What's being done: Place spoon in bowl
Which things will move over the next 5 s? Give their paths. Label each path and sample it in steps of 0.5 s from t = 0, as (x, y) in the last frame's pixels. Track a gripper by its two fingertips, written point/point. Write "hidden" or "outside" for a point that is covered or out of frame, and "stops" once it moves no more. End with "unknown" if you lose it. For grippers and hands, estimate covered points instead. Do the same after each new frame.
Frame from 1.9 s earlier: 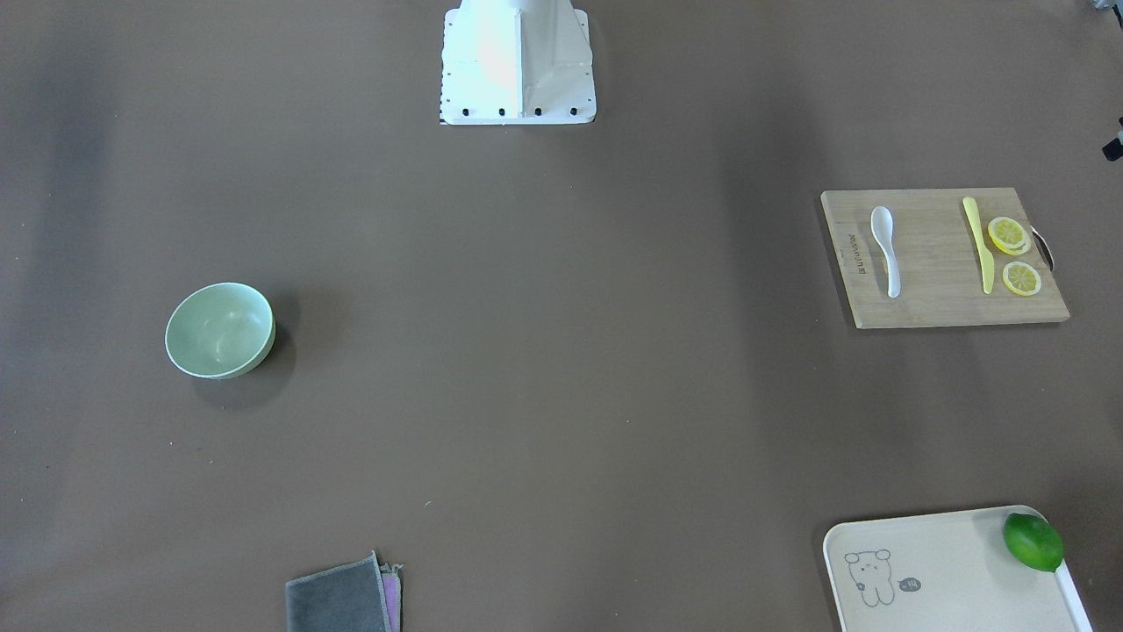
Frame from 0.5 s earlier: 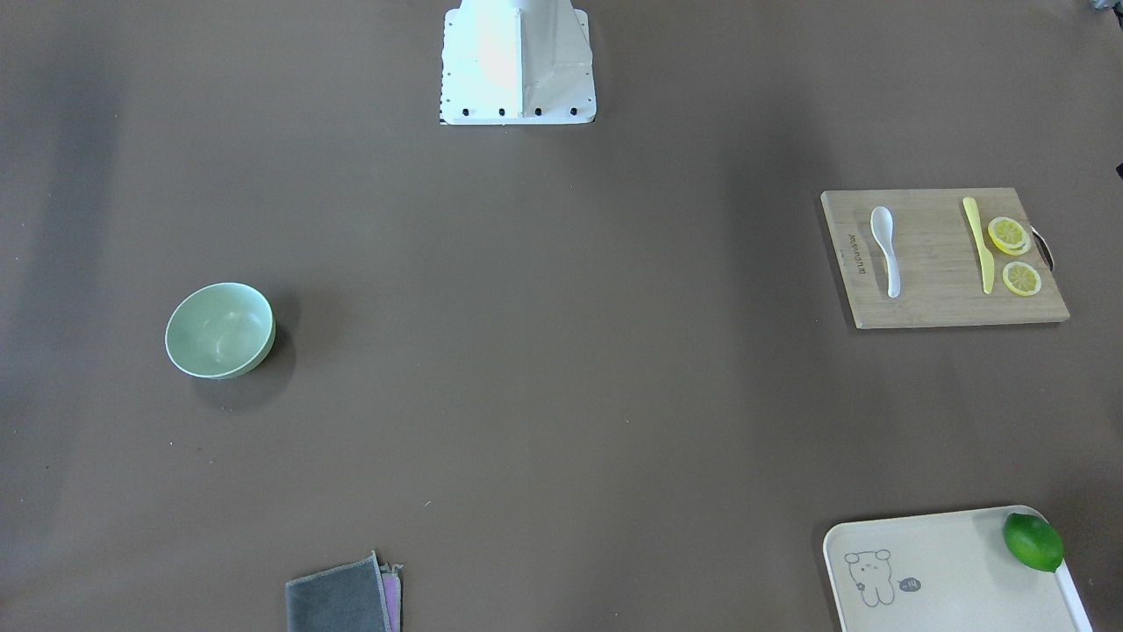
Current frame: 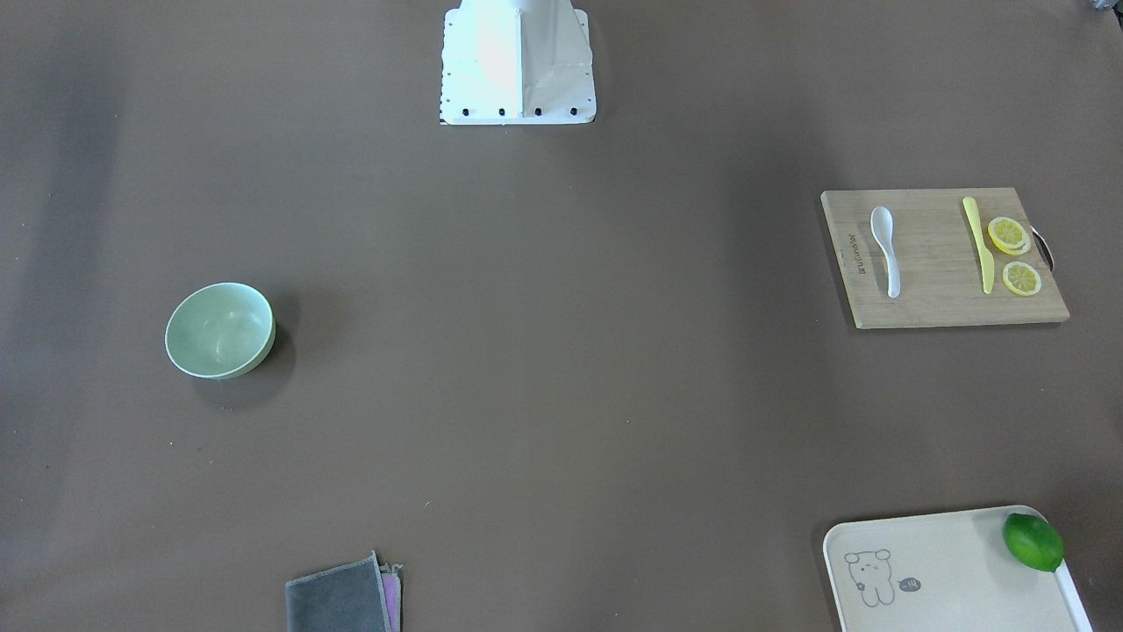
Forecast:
white spoon: (886, 249) (886, 249) (886, 249) (886, 249) (886, 249) (886, 249) (886, 249) (862, 252) (805, 259) (749, 266) (724, 268)
robot's left gripper: outside outside (1054, 252)/(997, 228) (945, 260)/(892, 245) (925, 261)/(875, 251) (906, 270)/(875, 263) (898, 274)/(878, 270) (896, 274)/(884, 271) (877, 273)/(867, 271) (775, 293)/(766, 291) (702, 293)/(692, 290)
robot's right gripper: outside outside outside (14, 260)/outside (25, 259)/outside (25, 259)/outside (25, 260)/outside (25, 260)/outside (24, 259)/outside (24, 259)/outside (41, 266)/outside

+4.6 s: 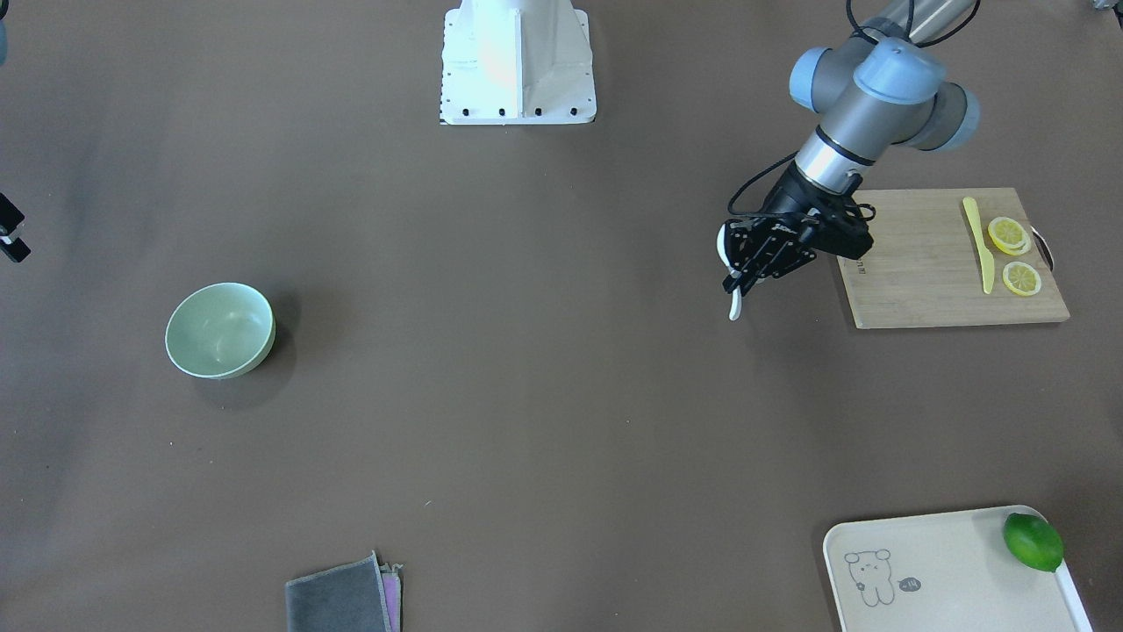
white spoon: (732, 269) (721, 267) (710, 266) (703, 265) (707, 267) (704, 266) (694, 265) (654, 255) (602, 242) (578, 242) (560, 247)
pale green bowl: (219, 330) (219, 330) (219, 330) (222, 331) (234, 335) (312, 317) (440, 283) (500, 271) (532, 268) stops
robot's left gripper: (737, 295)/(728, 292) (701, 292)/(692, 290) (703, 289)/(694, 287) (706, 290)/(697, 287) (711, 292)/(702, 289) (712, 291)/(703, 289) (700, 289)/(691, 287) (687, 290)/(677, 287) (618, 271)/(609, 268) (541, 241)/(531, 239) (544, 253)/(535, 250)
robot's right gripper: (25, 259)/outside (64, 275)/(6, 273) (175, 306)/(119, 302) (200, 318)/(149, 312) (217, 323)/(191, 318) (260, 320)/(258, 320) (399, 283)/(397, 283) (496, 249)/(492, 248) (514, 262)/(475, 255) (432, 266)/(368, 260) (413, 268)/(348, 262)

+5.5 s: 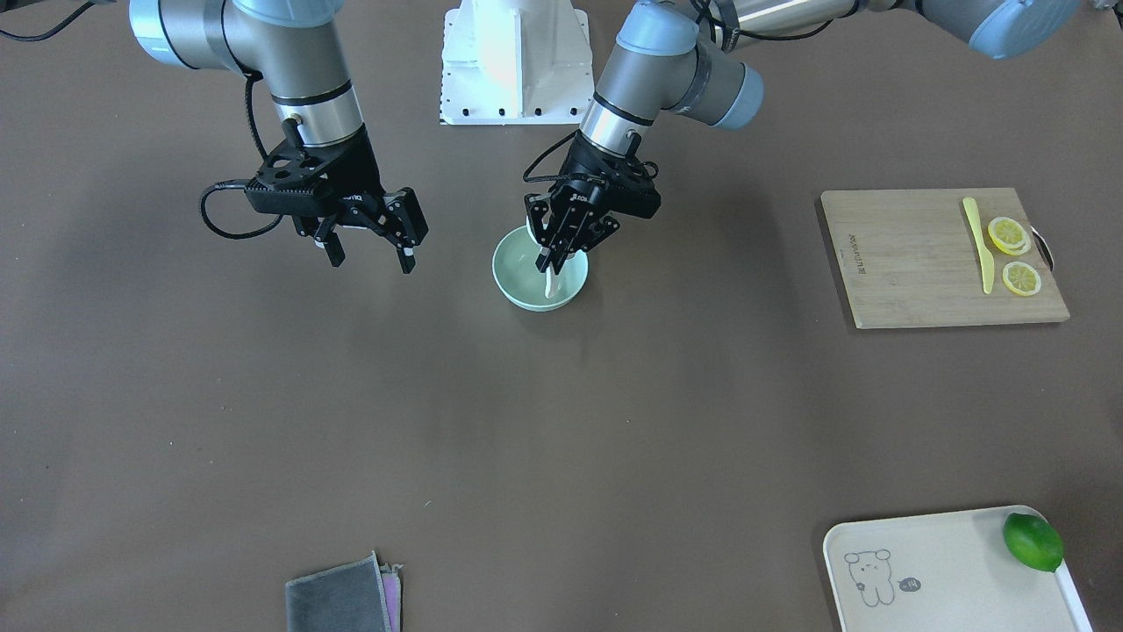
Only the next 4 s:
white spoon: (544, 251) (543, 267) (543, 282) stops
robot's left gripper: (550, 274)/(540, 272) (571, 281)/(530, 273) (646, 288)/(586, 273) (887, 289)/(825, 267) (1109, 248)/(1045, 240) outside/(1097, 209) outside/(1095, 192) outside/(1093, 174) outside/(1102, 178)
robot's right gripper: (410, 269)/(345, 264) (400, 272)/(334, 268) (290, 295)/(215, 295) (34, 274)/outside outside outside outside outside outside

